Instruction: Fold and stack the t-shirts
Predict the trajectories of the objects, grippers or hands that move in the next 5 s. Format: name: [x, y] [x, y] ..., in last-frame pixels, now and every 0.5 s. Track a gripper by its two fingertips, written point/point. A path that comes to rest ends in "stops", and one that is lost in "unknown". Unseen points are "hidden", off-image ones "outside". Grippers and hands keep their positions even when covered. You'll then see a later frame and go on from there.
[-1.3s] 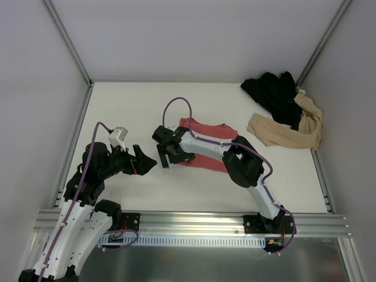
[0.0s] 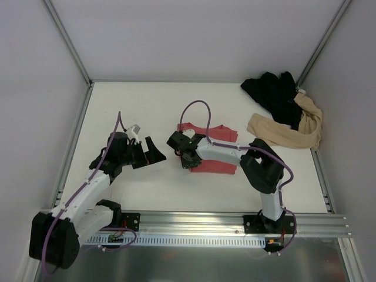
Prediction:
red folded t-shirt: [208, 149] [208, 149] [207, 150] [207, 152] [206, 153] [190, 143] [180, 141] [162, 128] [140, 110] [128, 98] [120, 97]
robot's left gripper: [151, 161]/[165, 157] [164, 159]/[173, 151] [175, 150]/[184, 143] [184, 145]/[192, 139] [187, 143]/[188, 143] [178, 130]/[179, 130] [163, 130]/[164, 130] [144, 114]/[145, 114] [123, 100]/[124, 100] [114, 85]/[115, 84] [103, 85]/[104, 85]
robot's right gripper: [190, 166]/[190, 166] [190, 167]/[190, 167] [188, 165]/[189, 165] [188, 165]/[188, 165] [181, 170]/[199, 167] [197, 164]/[218, 162] [227, 171]/[248, 169] [228, 184]/[248, 181] [216, 190]/[236, 187] [211, 191]/[231, 188] [211, 195]/[230, 191]

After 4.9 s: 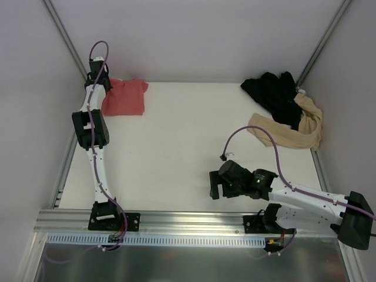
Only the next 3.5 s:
robot's left gripper: [105, 88]/[106, 87] [101, 85]/[103, 85] [85, 89]/[103, 88] [119, 49]/[142, 49] [133, 112]/[156, 116] [120, 122]/[145, 127] [128, 127]/[151, 134] [128, 124]/[150, 131]
robot's right gripper: [211, 194]/[230, 190] [210, 196]/[229, 193] [207, 198]/[226, 194] [213, 193]/[232, 189] [241, 173]/[262, 167] [253, 150]/[279, 143] [251, 145]/[275, 141] [248, 139]/[271, 137]

